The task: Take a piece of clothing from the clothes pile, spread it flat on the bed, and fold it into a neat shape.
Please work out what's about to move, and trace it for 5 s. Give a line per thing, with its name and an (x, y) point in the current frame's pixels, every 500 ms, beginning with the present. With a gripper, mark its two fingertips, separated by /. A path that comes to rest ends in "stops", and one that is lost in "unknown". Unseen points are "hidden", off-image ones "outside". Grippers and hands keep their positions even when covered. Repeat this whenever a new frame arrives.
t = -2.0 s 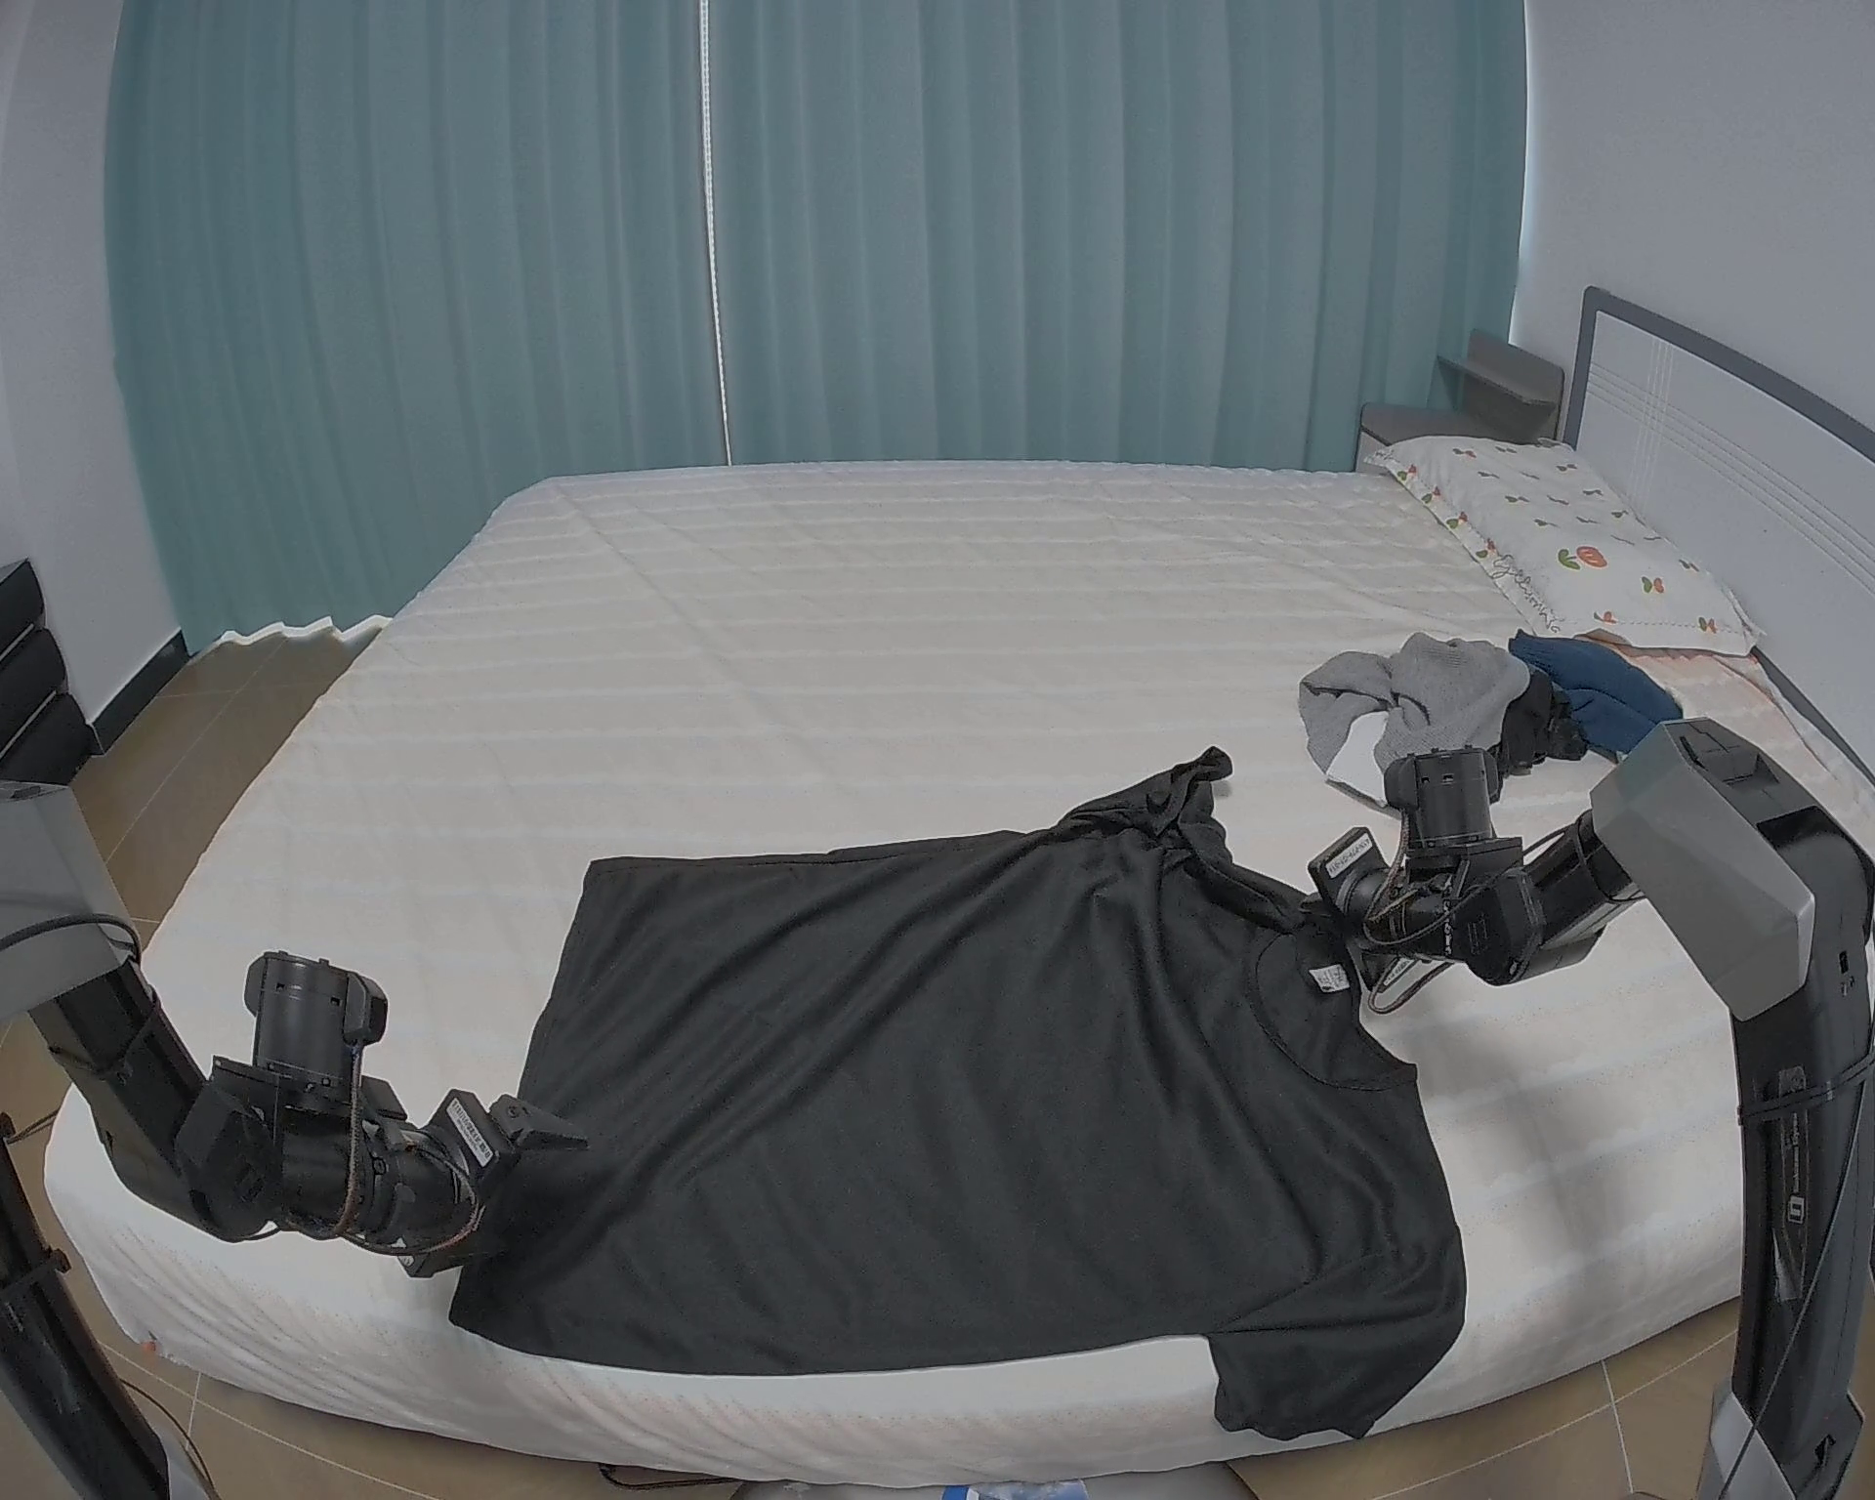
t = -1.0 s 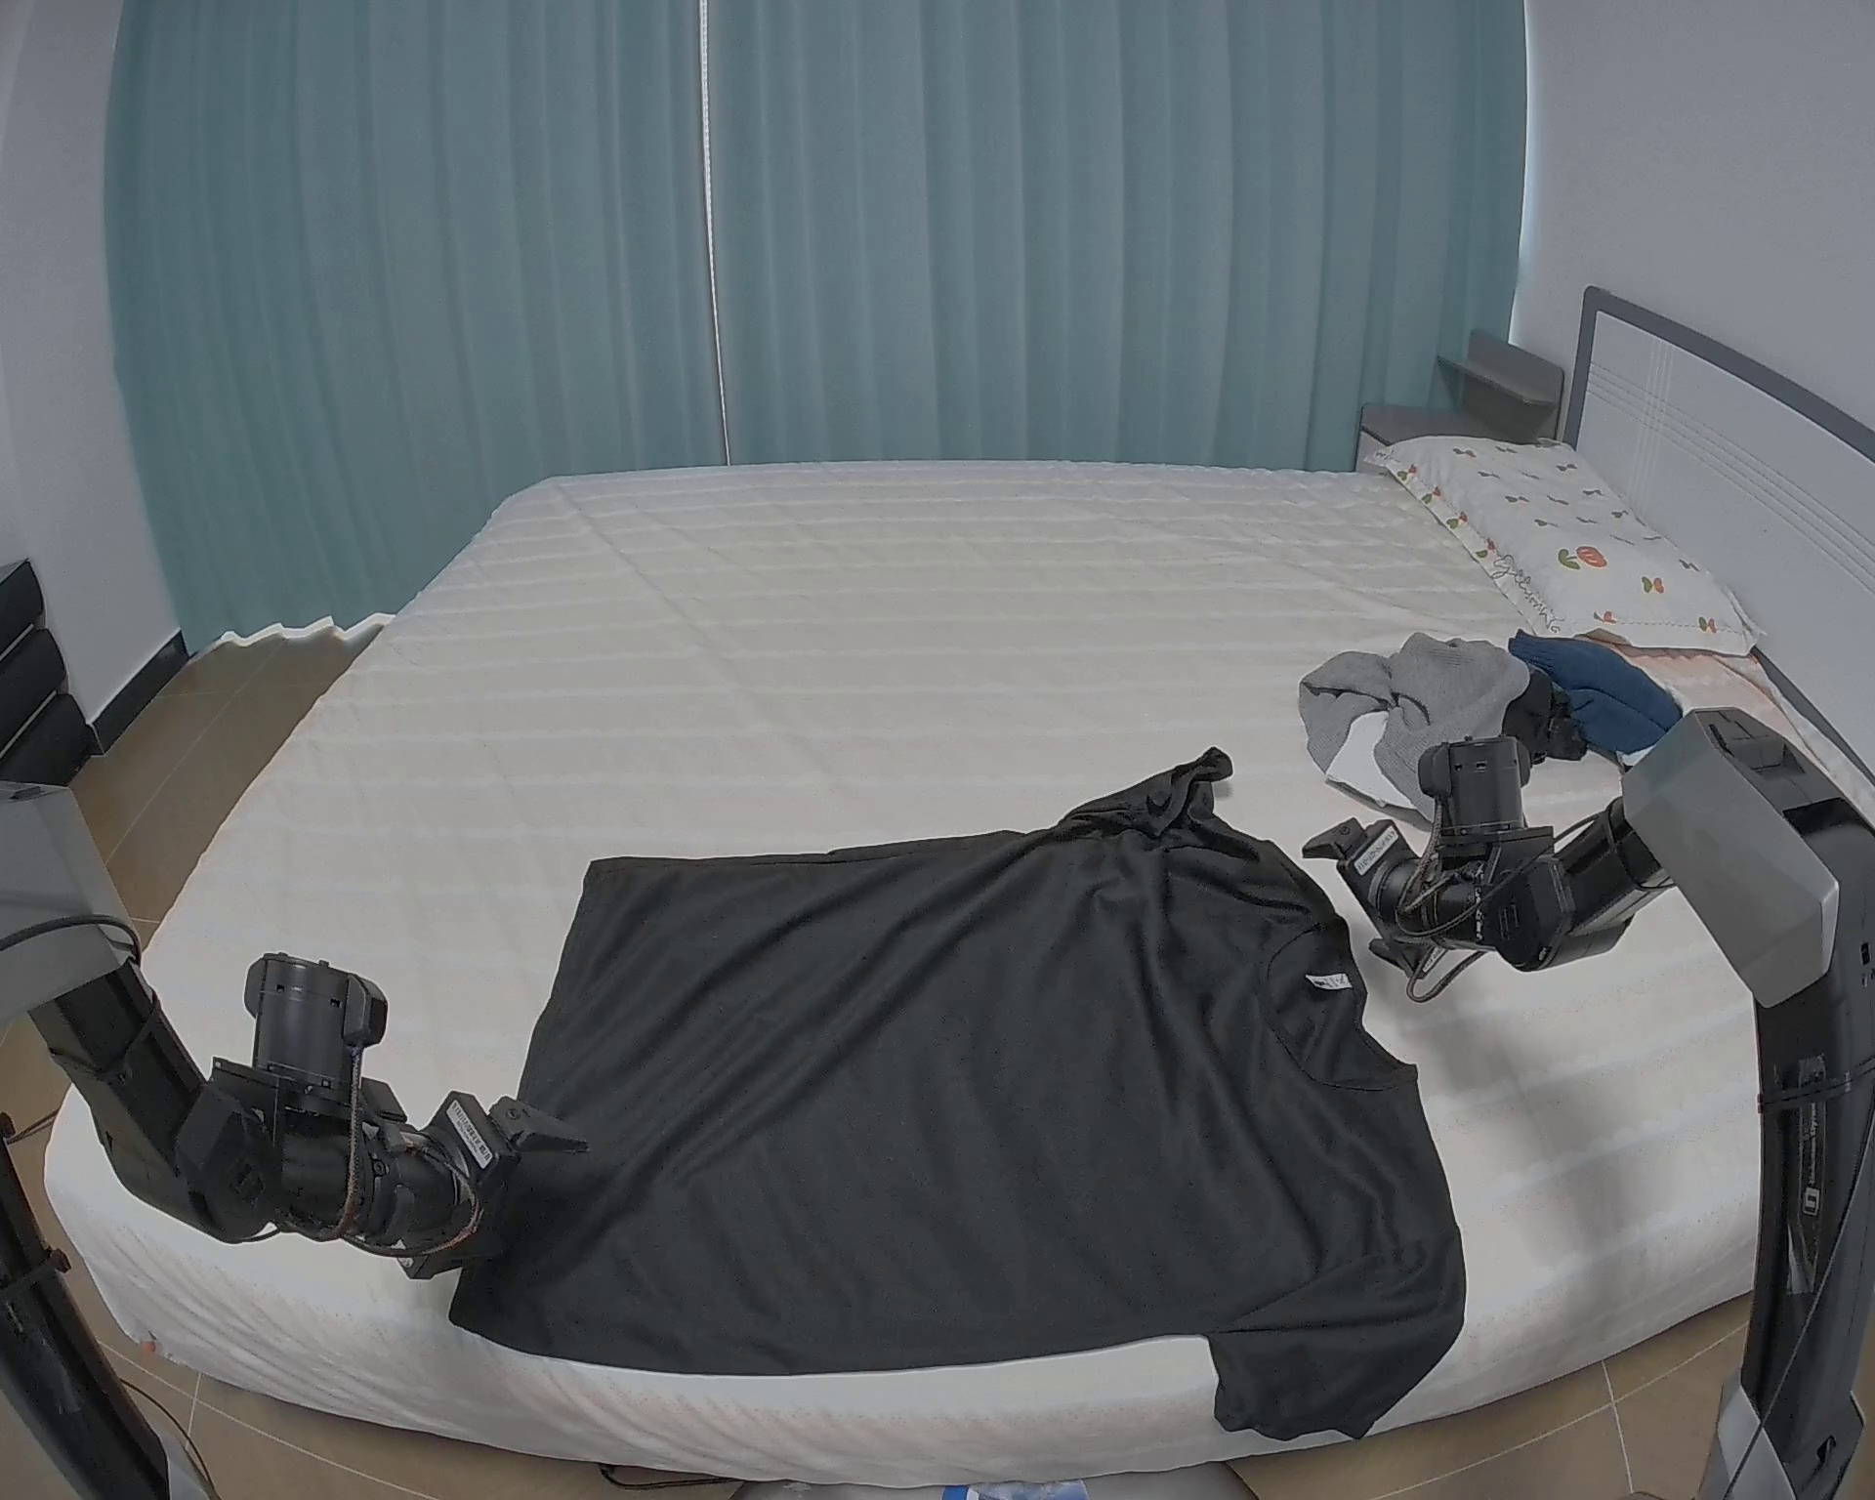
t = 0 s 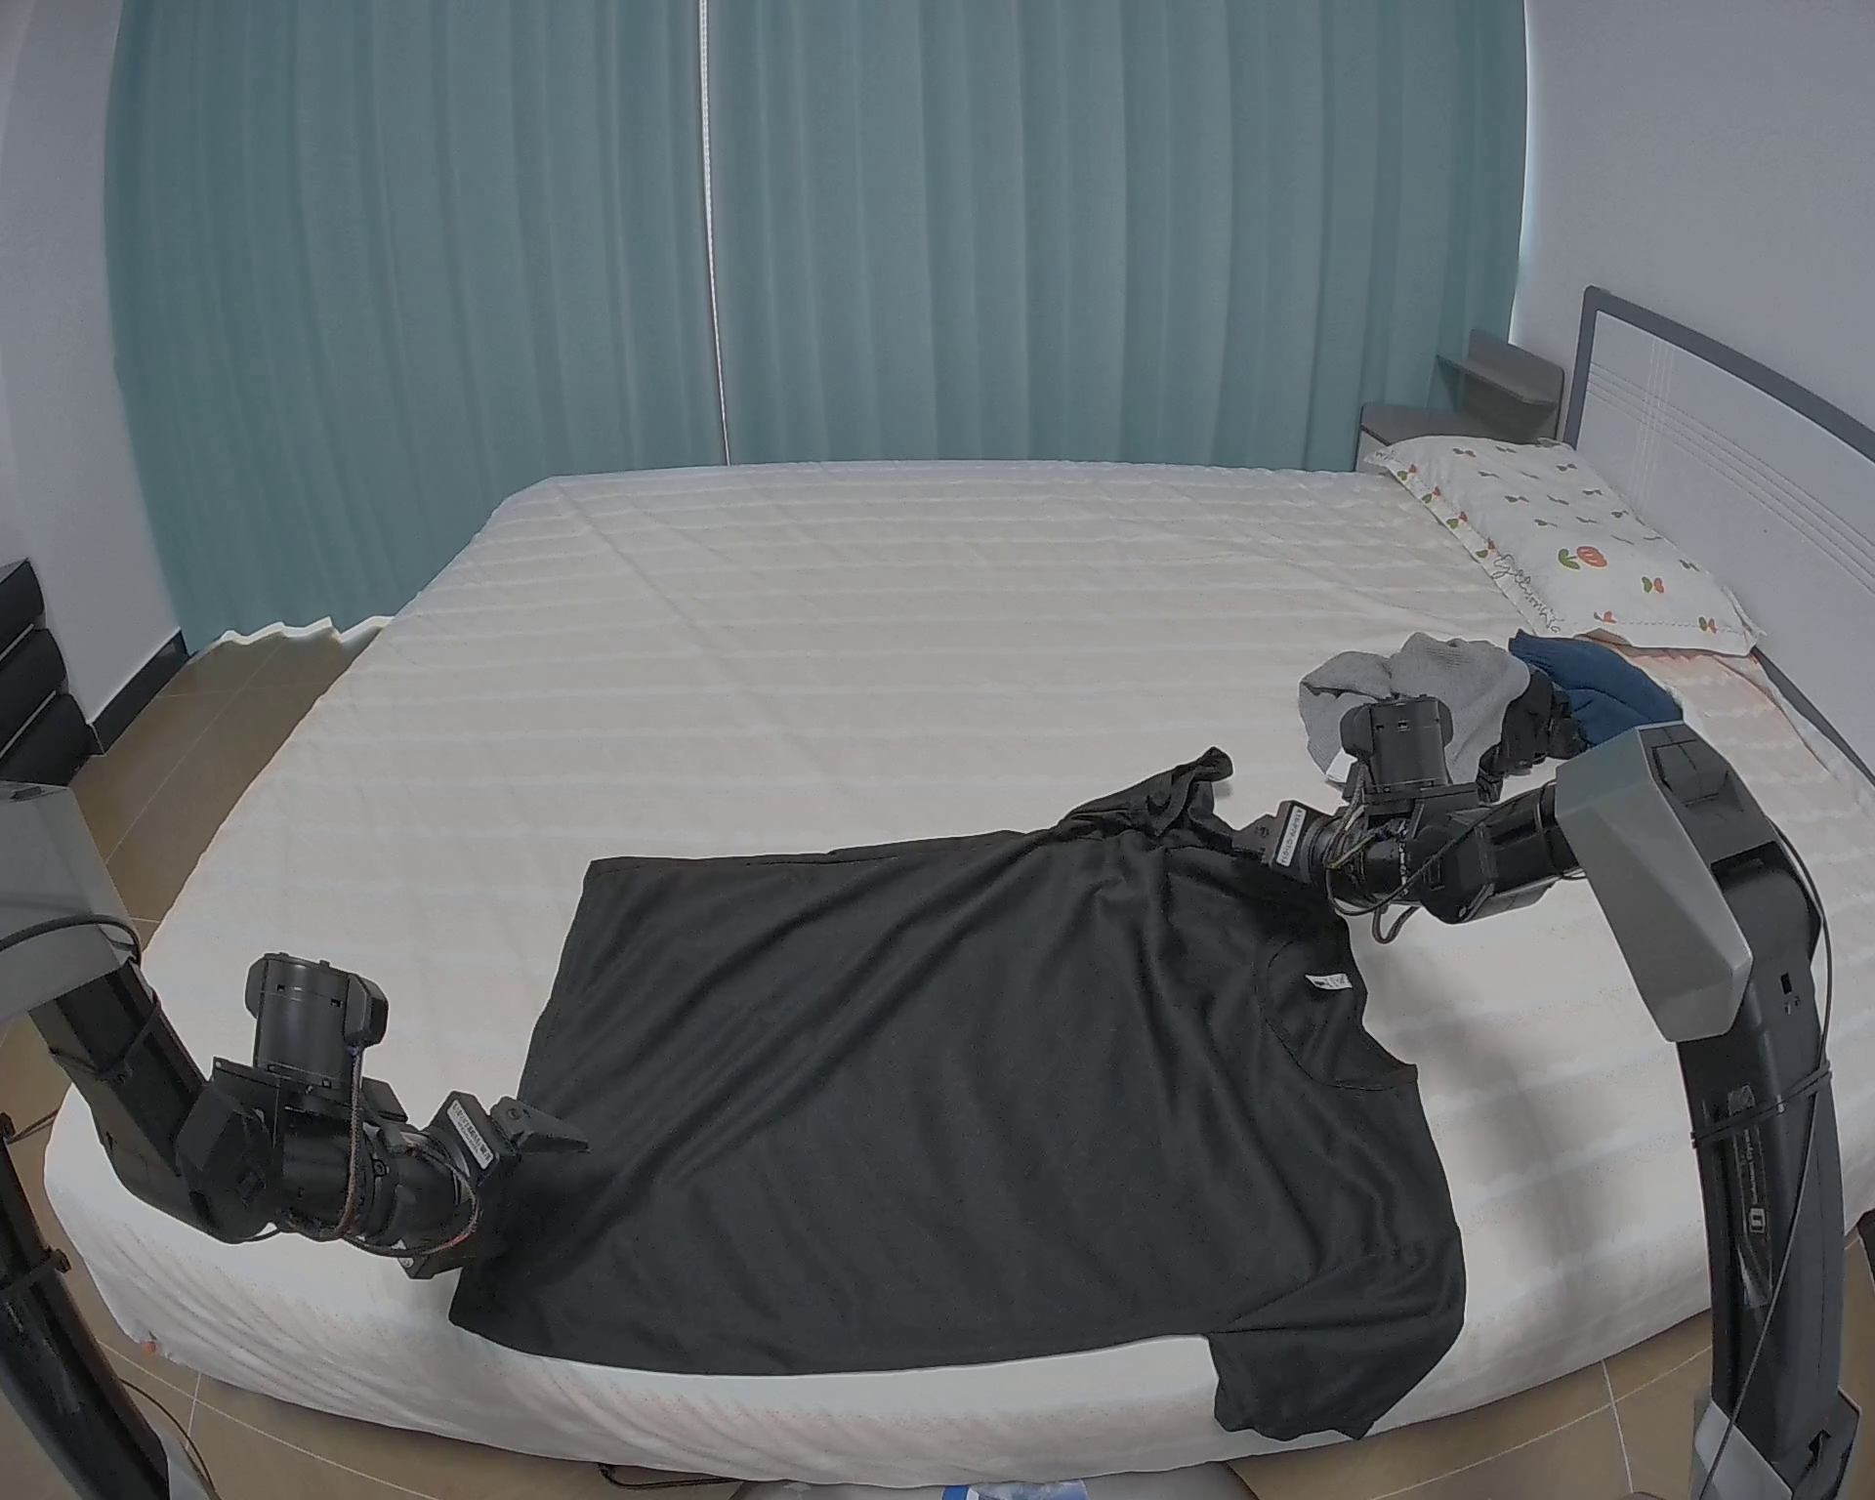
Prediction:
robot's left gripper: (505, 1244)/(582, 1146) (505, 1246)/(583, 1149) (507, 1246)/(586, 1149) (508, 1242)/(586, 1145) (504, 1164)/(571, 1052) (556, 934)/(617, 821) (576, 848)/(637, 755) (578, 896)/(641, 810) (593, 855)/(597, 849) (555, 838)/(559, 832) (544, 831)/(548, 825)
robot's right gripper: (1248, 835)/(1320, 864) (1302, 819)/(1307, 822) (1307, 809)/(1320, 816) (1276, 813)/(1367, 858) (1332, 895)/(1418, 962) (1396, 940)/(1461, 1027) (1417, 963)/(1464, 1062) (1423, 976)/(1467, 1076) (1422, 975)/(1466, 1076) (1412, 999)/(1459, 1096) (1405, 1074)/(1474, 1140)

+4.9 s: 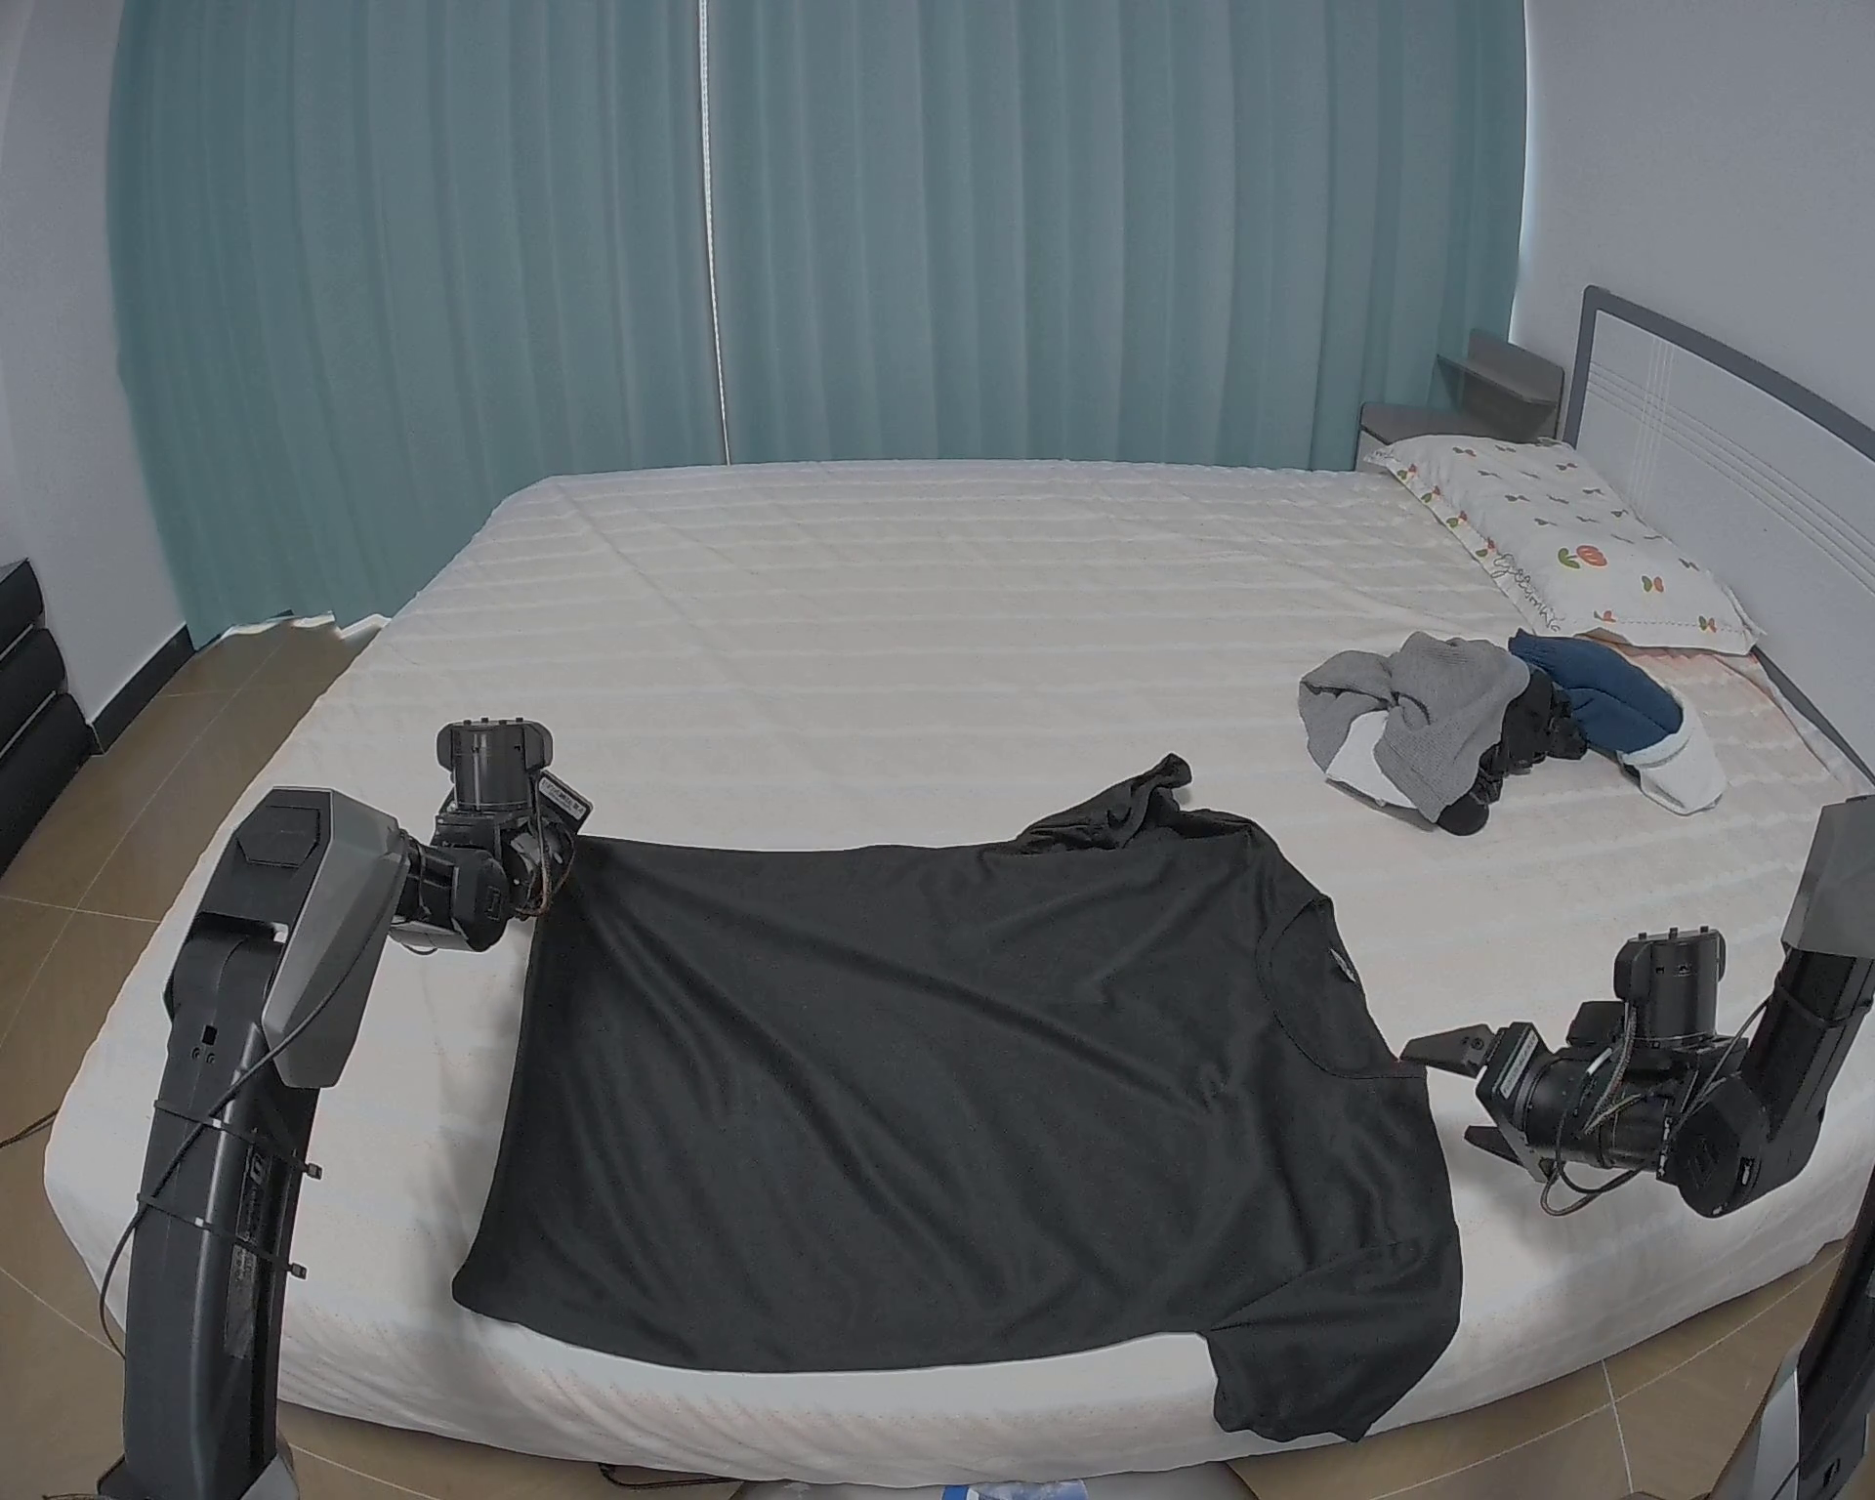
black T-shirt: (976, 1099) (976, 1099) (979, 1102) (978, 1093) (977, 1085) (976, 1077) (972, 1037) (970, 996) stops
robot's left gripper: (545, 831)/(549, 825) (549, 840)/(554, 834) (556, 844)/(561, 838) (547, 869)/(583, 817) (502, 863)/(552, 767) (479, 814)/(528, 708) (478, 912)/(538, 796) (474, 1096)/(541, 989) (493, 1193)/(570, 1103) (507, 1180)/(543, 1139) (496, 1179)/(501, 1175)
robot's right gripper: (1410, 1046)/(1472, 1122) (1403, 1144)/(1451, 1177) (1448, 1176)/(1453, 1178) (1413, 1152)/(1475, 1189) (1435, 1072)/(1499, 1140) (1441, 1039)/(1503, 1111) (1440, 1040)/(1502, 1112) (1440, 1038)/(1502, 1110) (1430, 1044)/(1493, 1115) (1428, 1053)/(1493, 1122) (1411, 1122)/(1486, 1174)

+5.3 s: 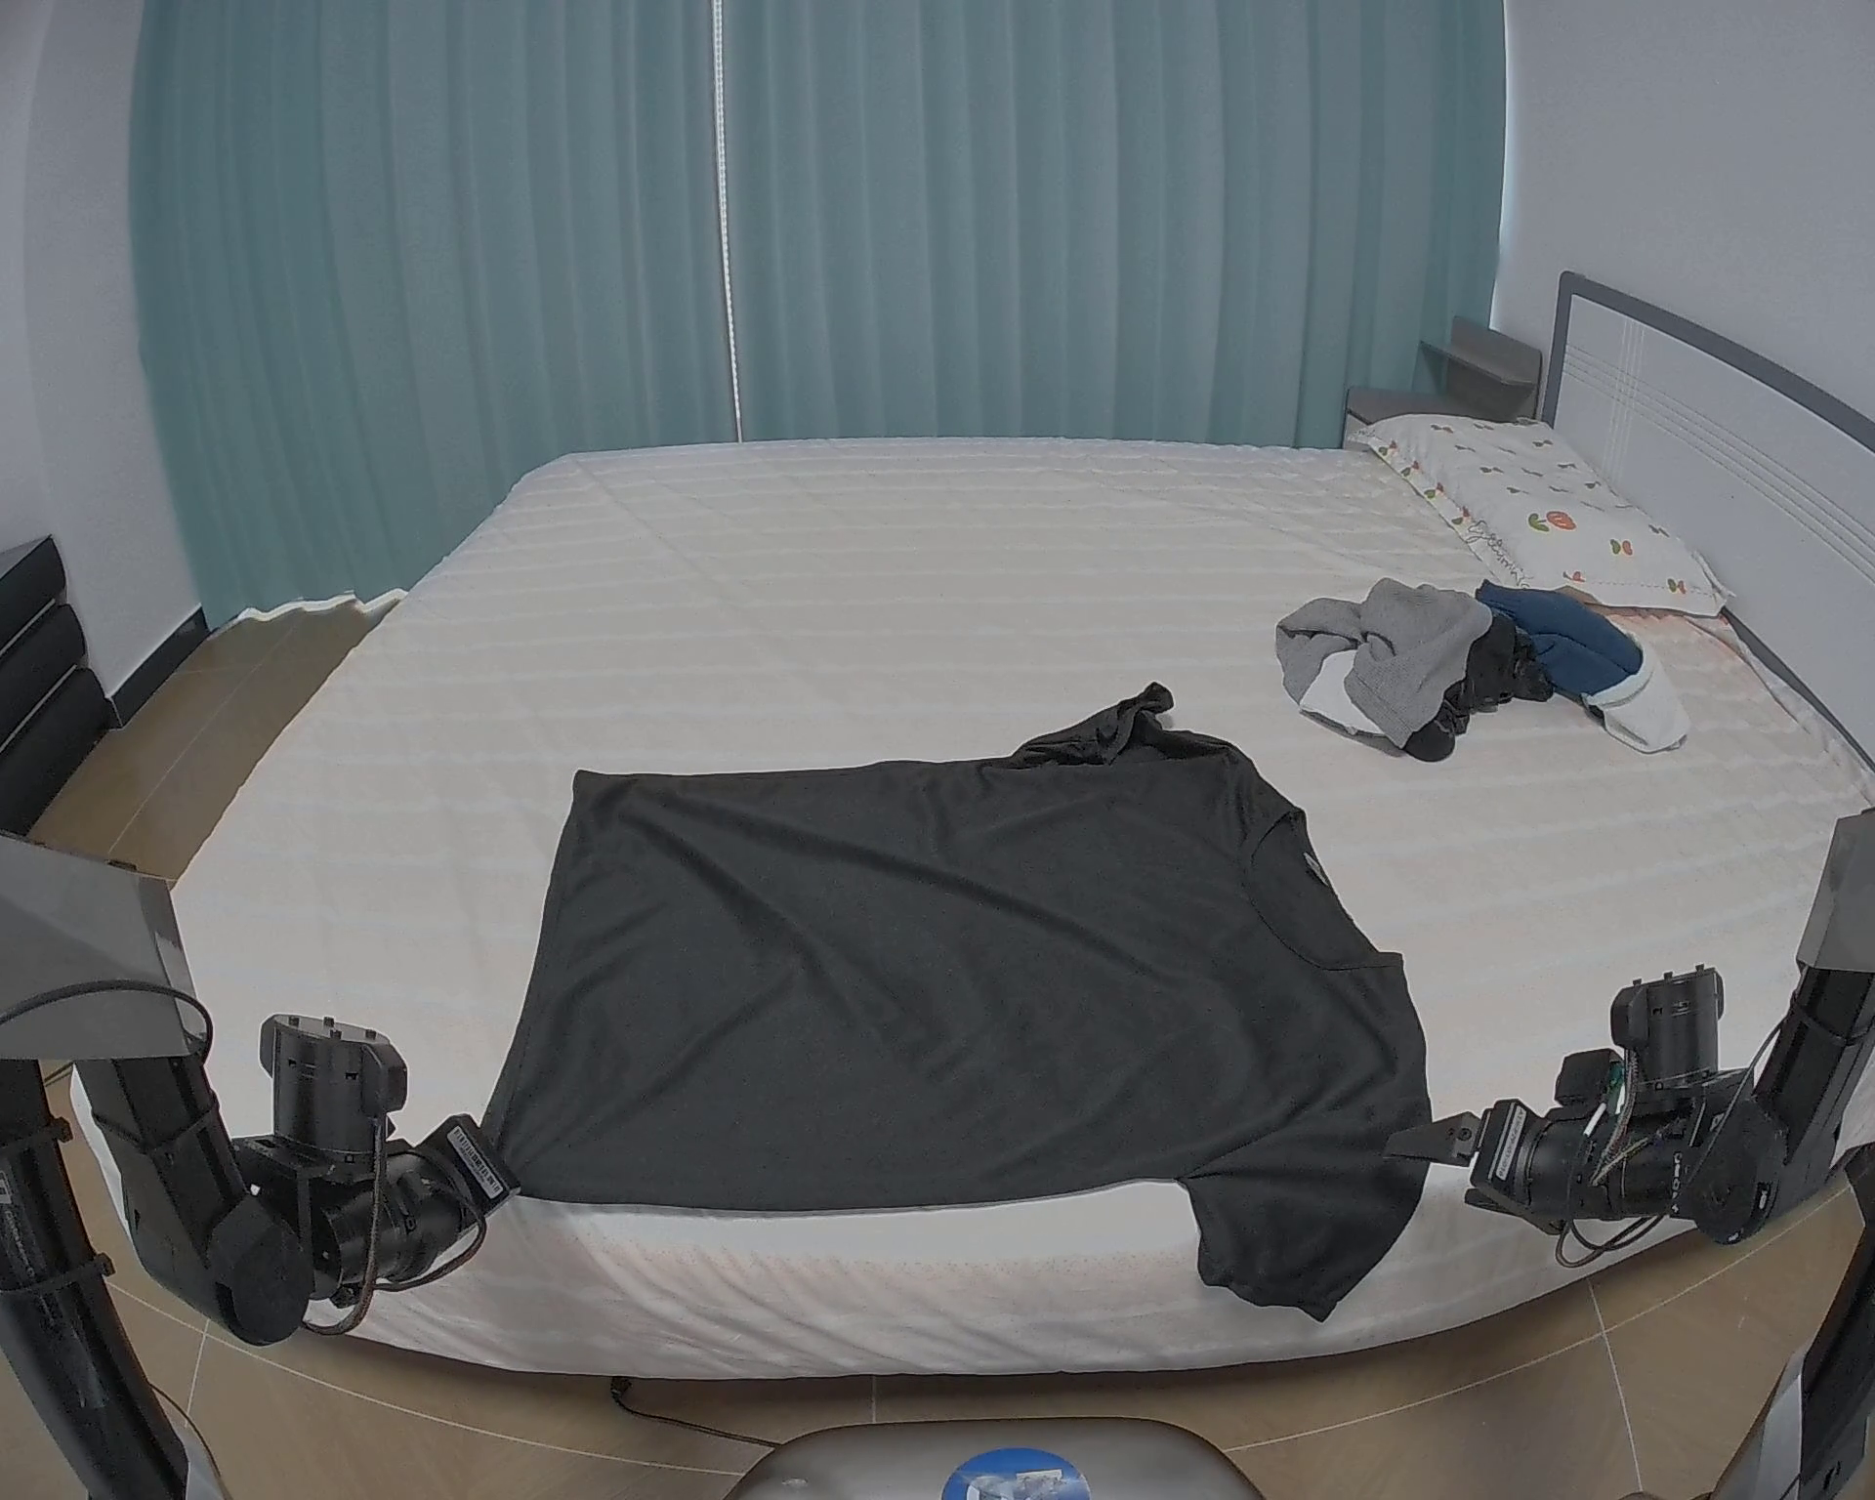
robot's right gripper: (1390, 1136)/(1467, 1184) (1362, 1127)/(1439, 1176) (1383, 1129)/(1433, 1162) (1434, 1180)/(1438, 1182) (1413, 1160)/(1445, 1176) (1351, 1107)/(1427, 1157) (1347, 1121)/(1425, 1162) (1361, 1127)/(1415, 1154) (1420, 1170)/(1425, 1172) (1420, 1212)/(1425, 1213) (1414, 1211)/(1423, 1213)

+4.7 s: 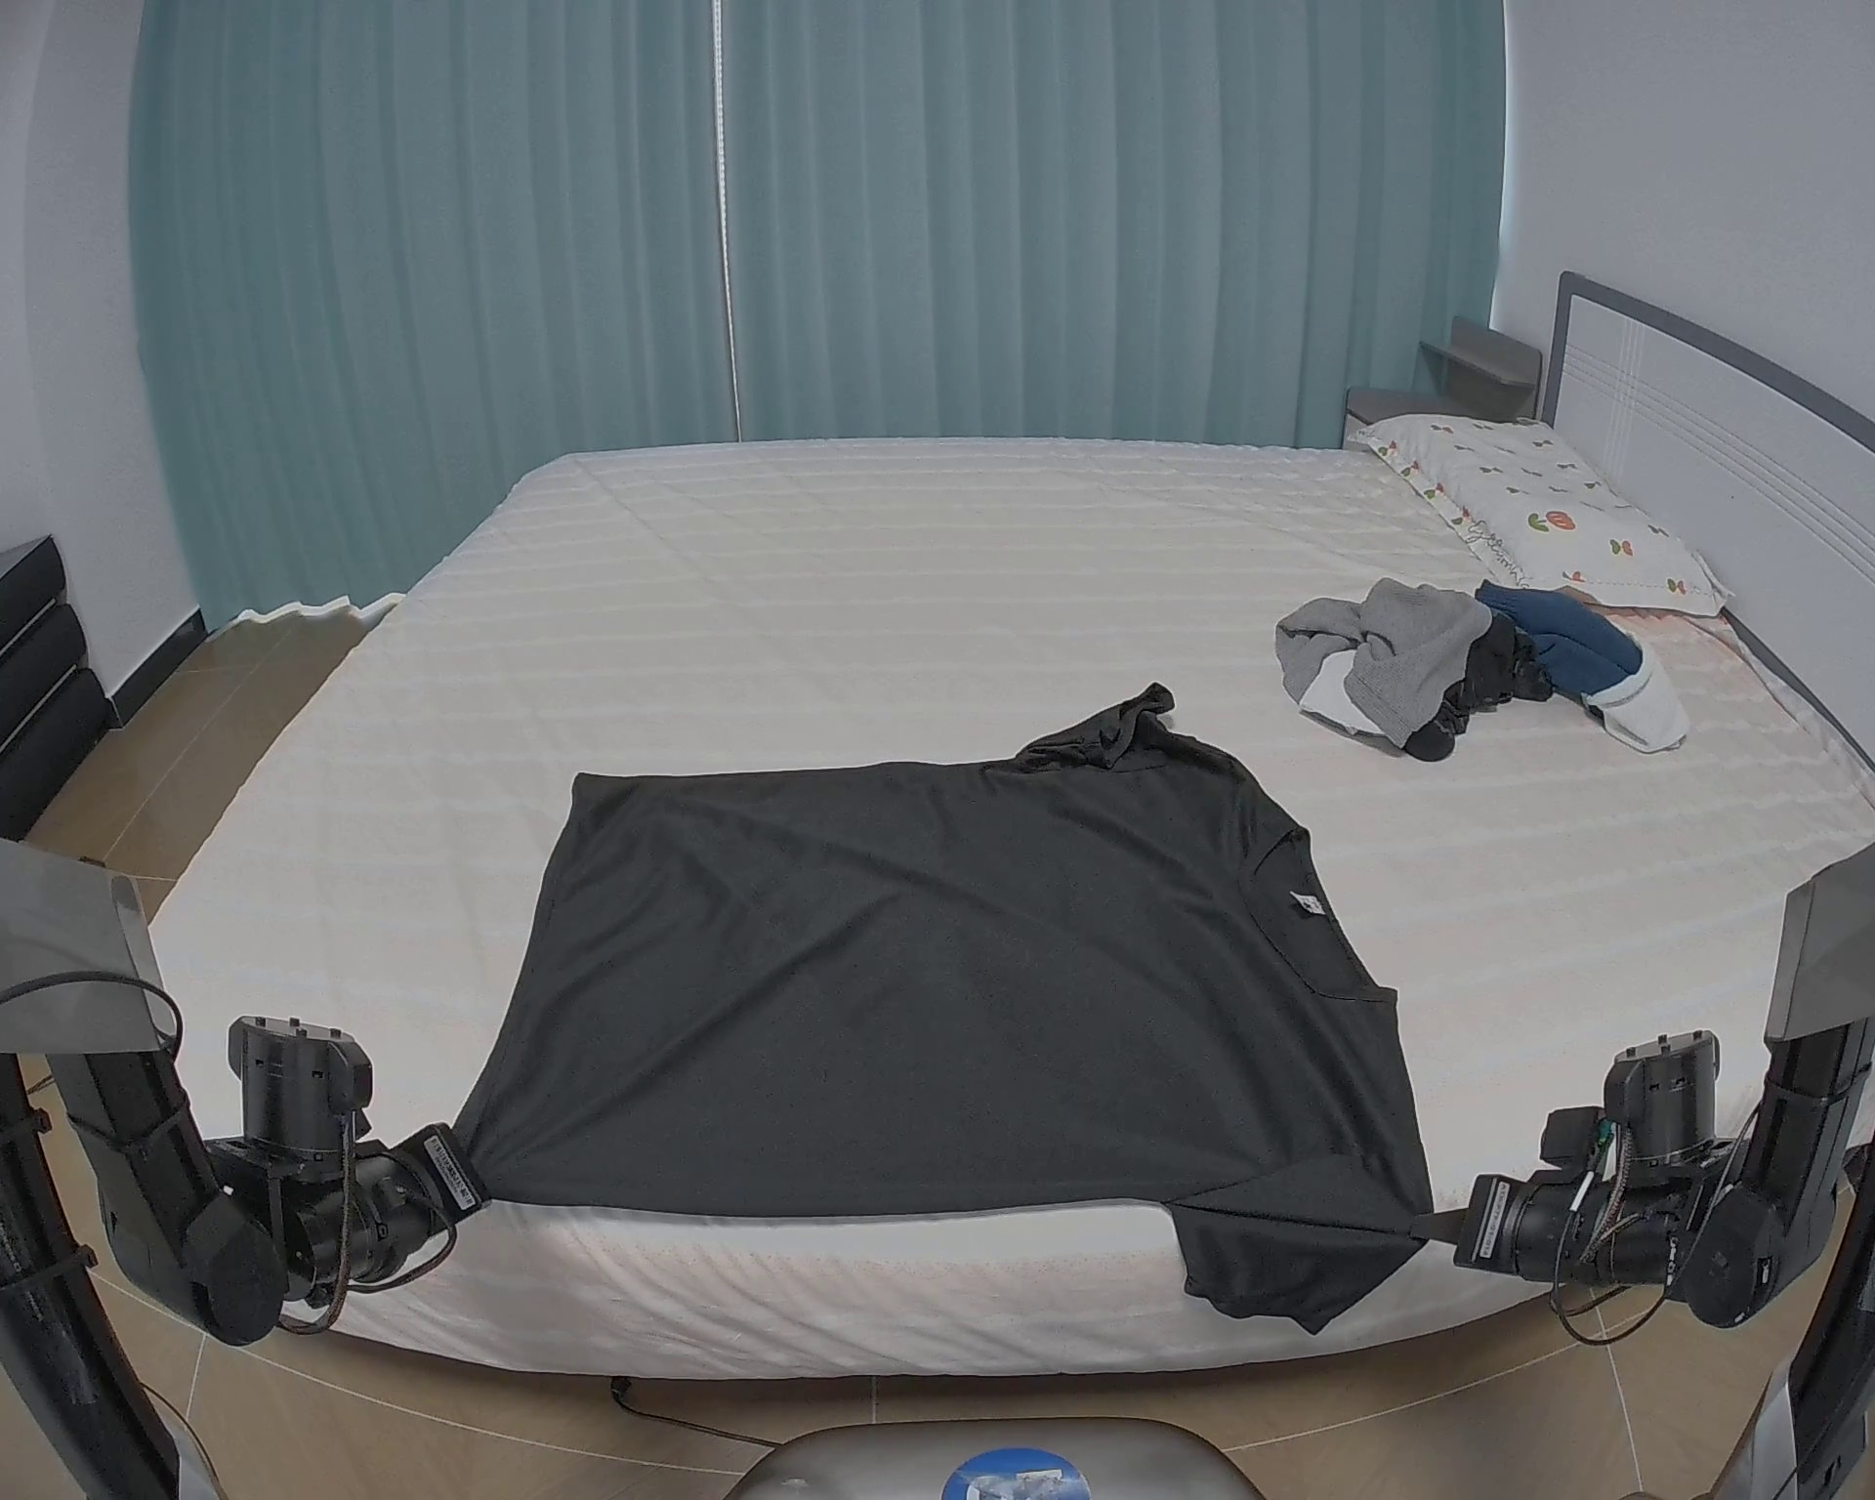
black T-shirt: (955, 999) (955, 1002) (955, 1002) (978, 1000) (1010, 1011) (1019, 1034) (1009, 1058) (998, 1082) (978, 1119) (964, 1142) (964, 1138)
robot's left gripper: (460, 1181)/(465, 1178) (429, 1201)/(500, 1158) (407, 1162)/(506, 1101) (390, 1147)/(484, 1080) (404, 1159)/(497, 1089) (433, 1157)/(526, 1082) (440, 1148)/(527, 1066) (452, 1155)/(542, 1075) stops
robot's right gripper: (1418, 1213)/(1423, 1214) (1387, 1193)/(1449, 1209) (1382, 1145)/(1467, 1171) (1387, 1131)/(1471, 1159) (1391, 1099)/(1471, 1136) (1392, 1086)/(1471, 1124) (1391, 1085)/(1470, 1123) (1387, 1086)/(1467, 1123) (1352, 1022)/(1427, 1074) (1262, 843)/(1345, 907) (1150, 822)/(1239, 888)

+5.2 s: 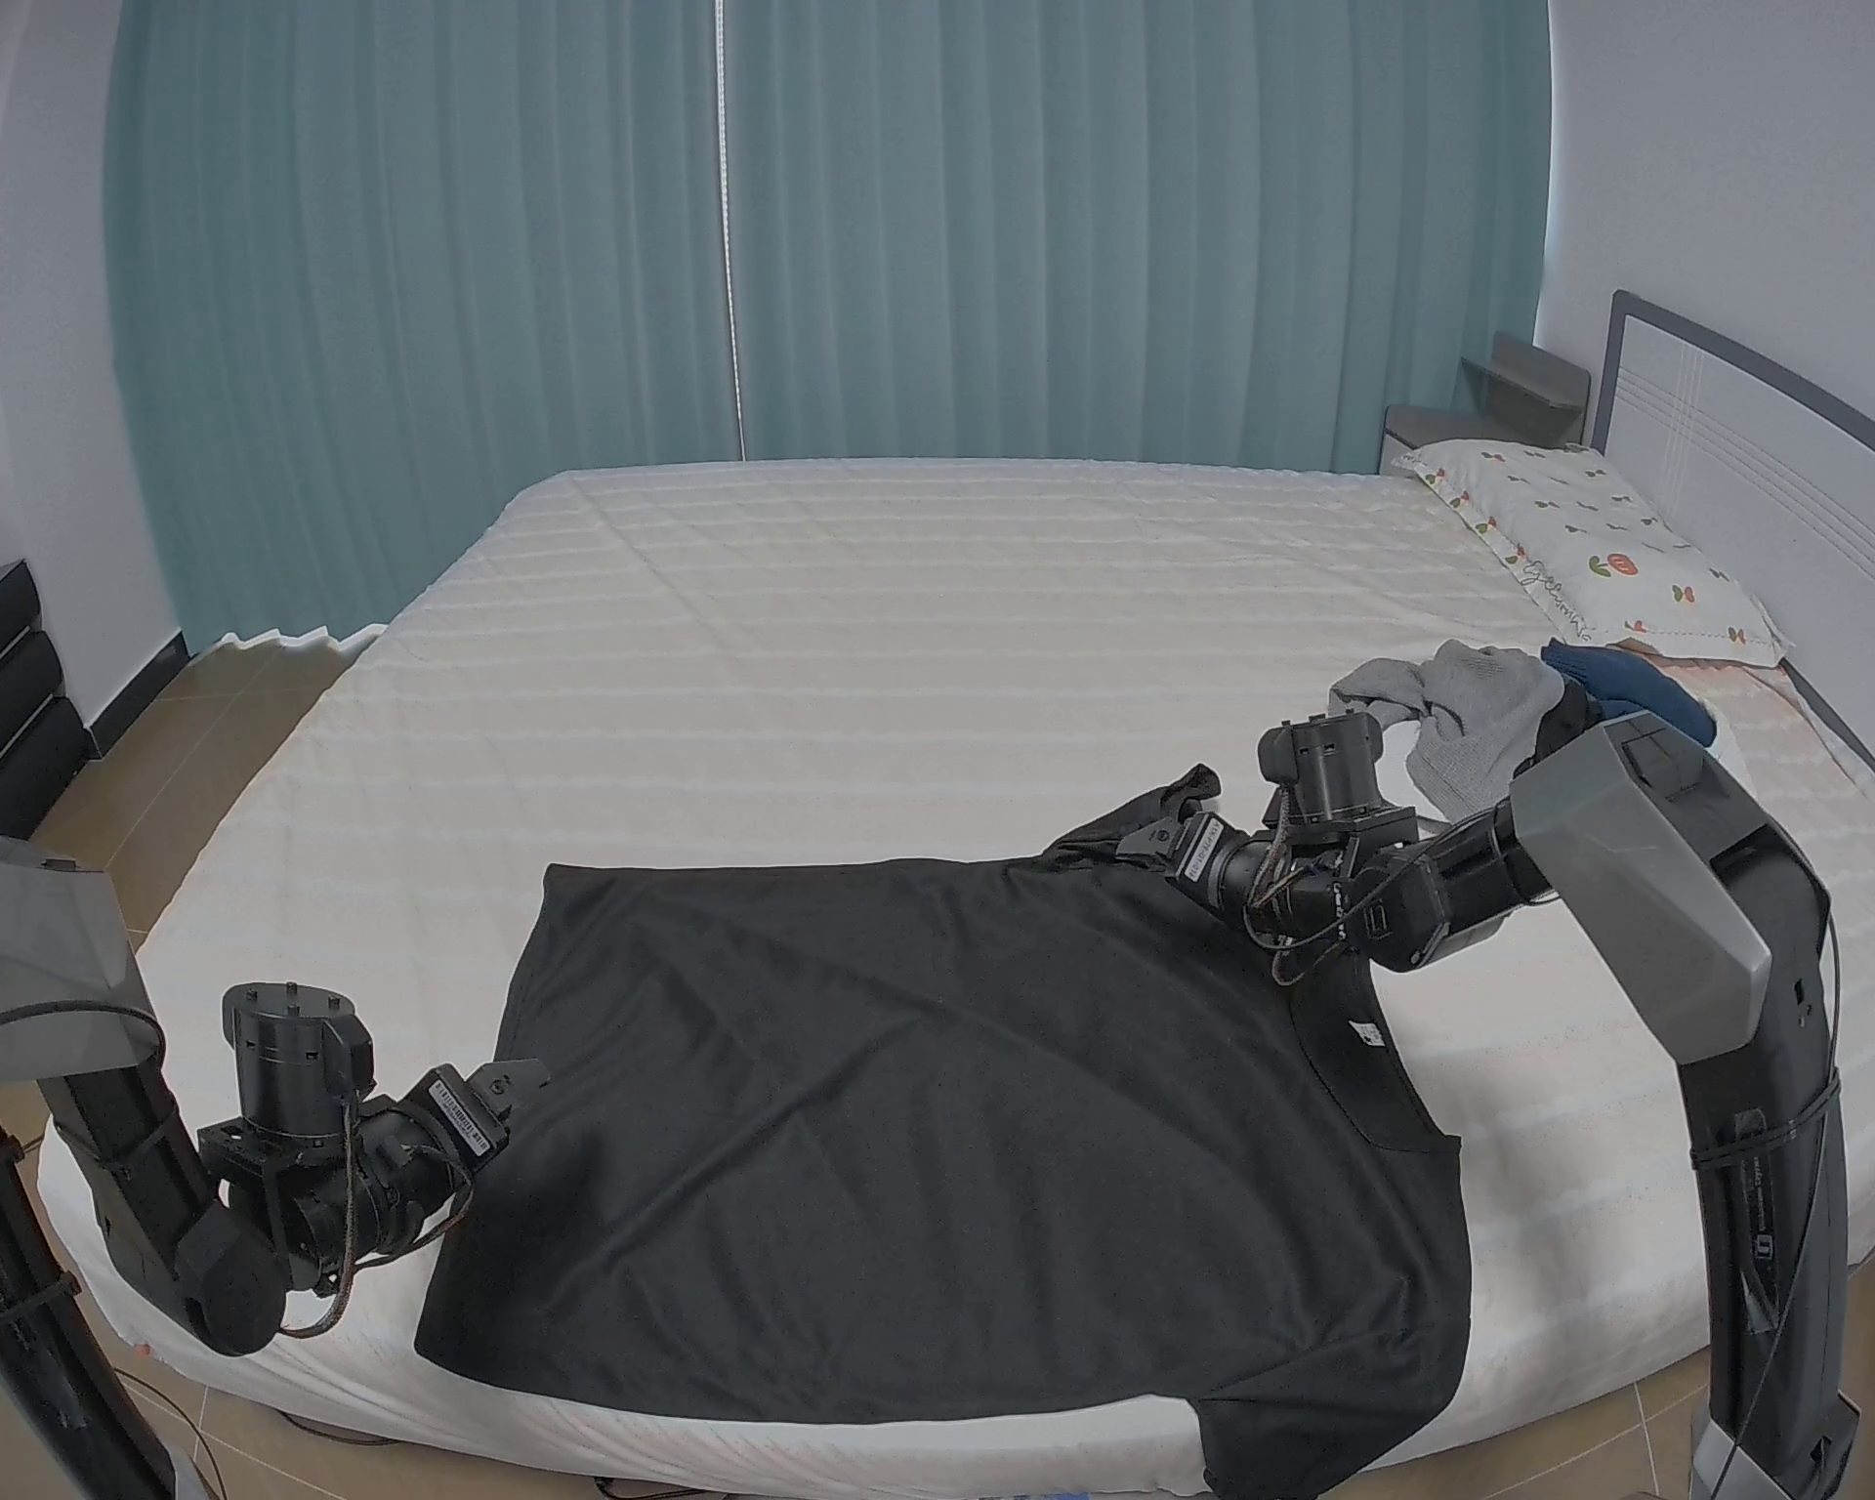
robot's left gripper: (449, 1157)/(539, 1076) (449, 1158)/(538, 1077) (450, 1162)/(540, 1081) (450, 1161)/(539, 1080) (450, 1162)/(540, 1082) (450, 1162)/(540, 1082) (450, 1162)/(540, 1083) (449, 1161)/(539, 1081) (462, 1031)/(546, 942) (515, 842)/(591, 752) (533, 861)/(599, 777)
robot's right gripper: (1128, 837)/(1217, 903) (1094, 802)/(1181, 865) (1063, 713)/(1147, 760) (1132, 730)/(1215, 780) (1221, 749)/(1305, 794) (1199, 805)/(1283, 833) (1261, 818)/(1267, 820) (1271, 807)/(1276, 810) (1280, 806)/(1285, 808) (1288, 798)/(1293, 800) (1295, 792)/(1300, 795)

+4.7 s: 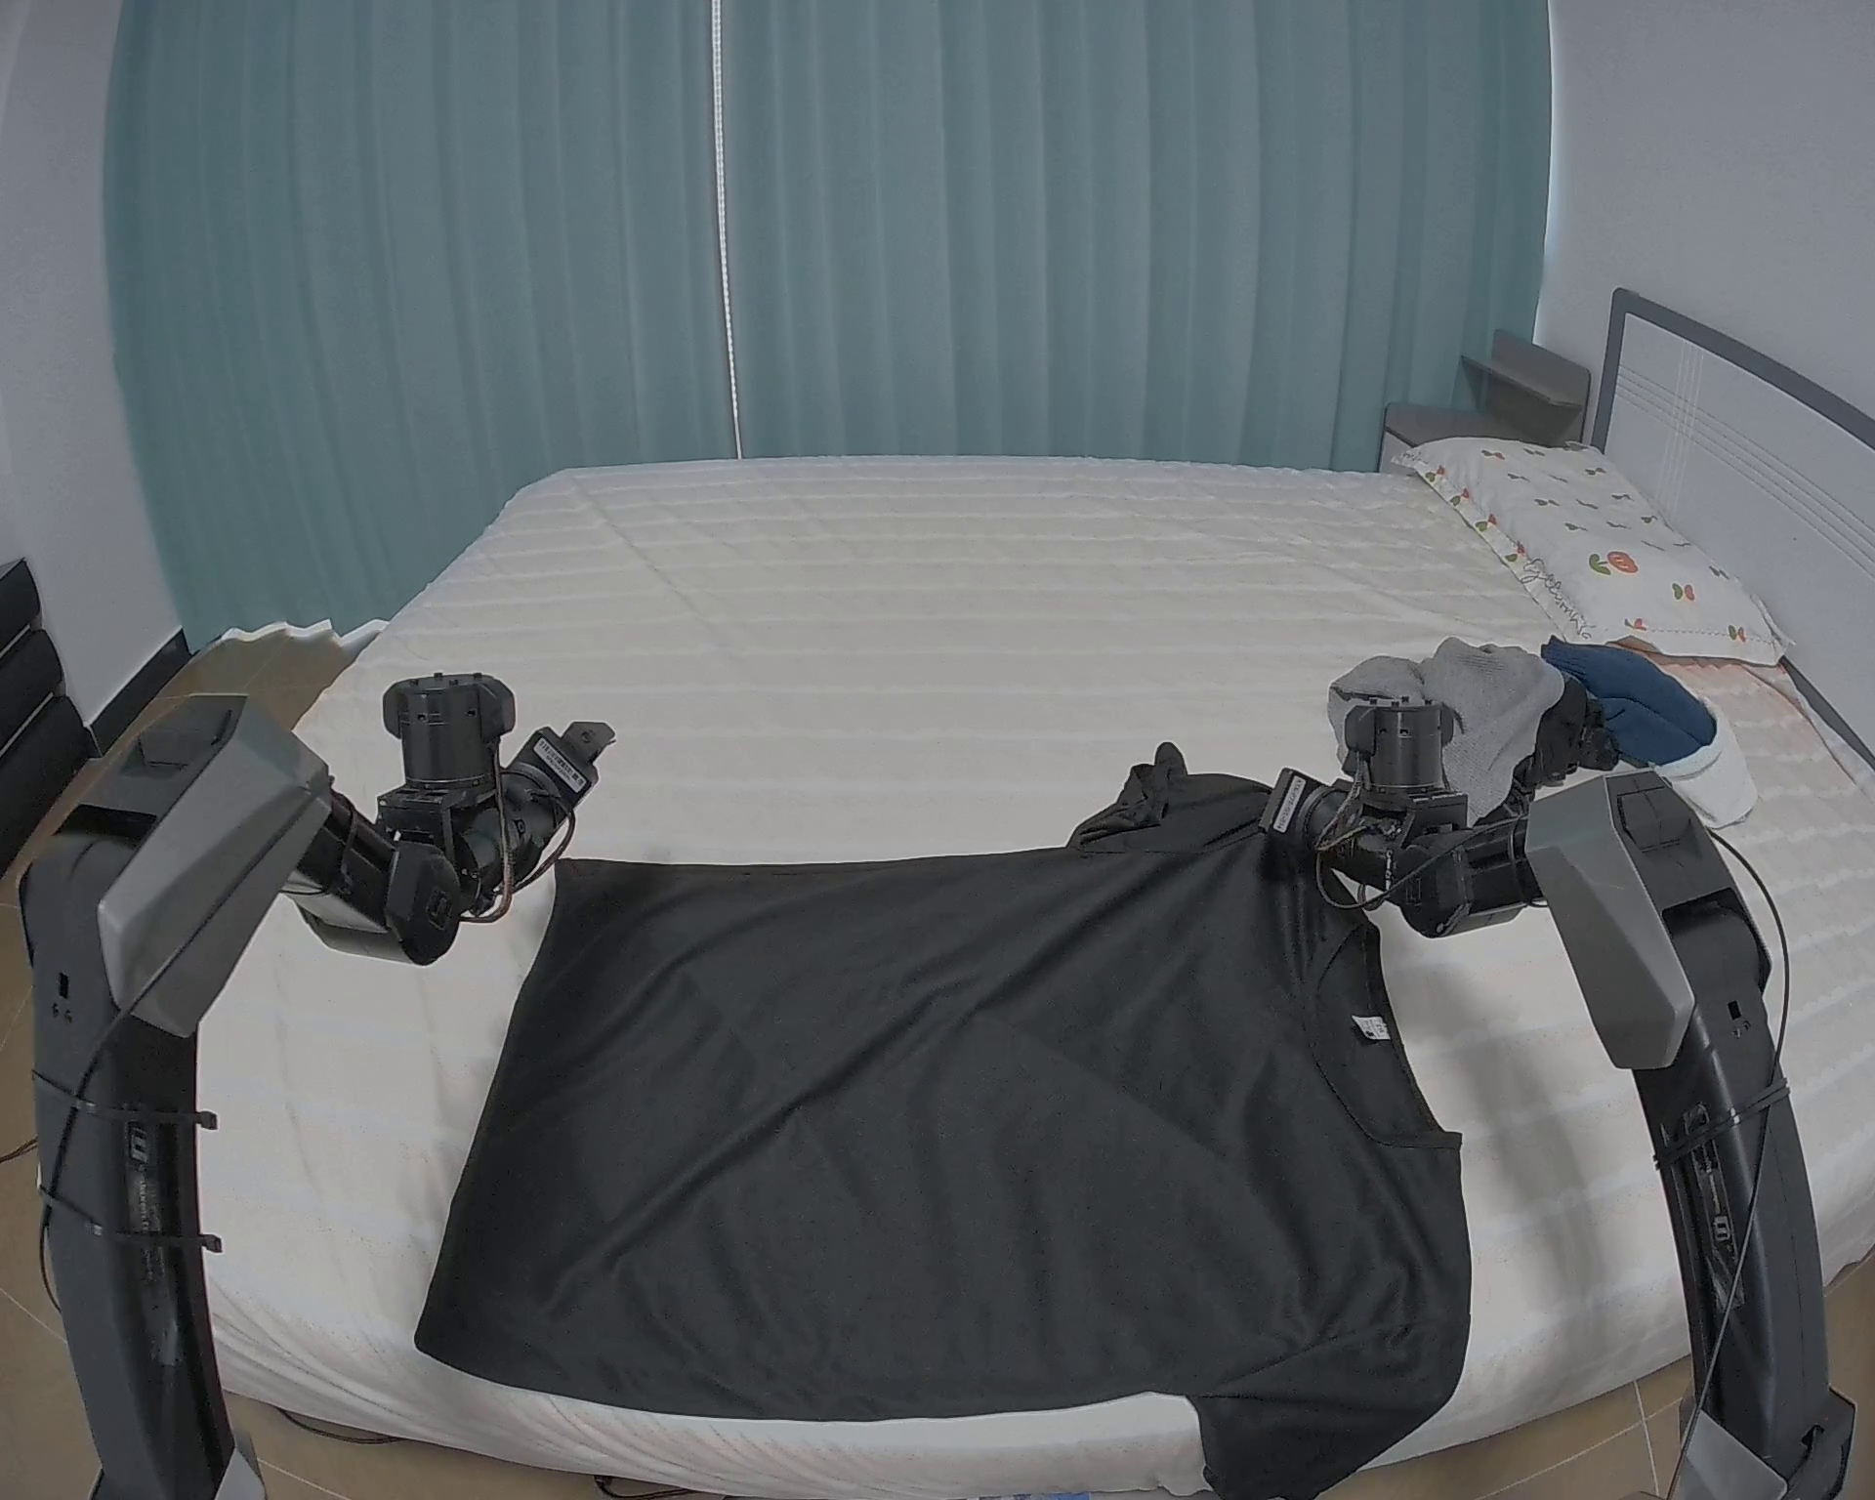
robot's left gripper: (536, 830)/(607, 742) (533, 879)/(598, 795) (559, 874)/(609, 811) (557, 814)/(560, 809) (527, 796)/(530, 791) (526, 799)/(529, 794) (527, 818)/(538, 798) (481, 856)/(536, 763) (447, 918)/(506, 814) (420, 1133)/(484, 1023) (436, 1207)/(498, 1101)
robot's right gripper: (1288, 794)/(1294, 797) (1289, 793)/(1295, 796) (1292, 791)/(1298, 794) (1294, 775)/(1299, 778) (1296, 748)/(1301, 751) (1287, 768)/(1292, 770) (1264, 785)/(1298, 799) (1272, 750)/(1359, 792) (1342, 829)/(1434, 879) (1434, 1005)/(1513, 1075) (1462, 1079)/(1519, 1156)

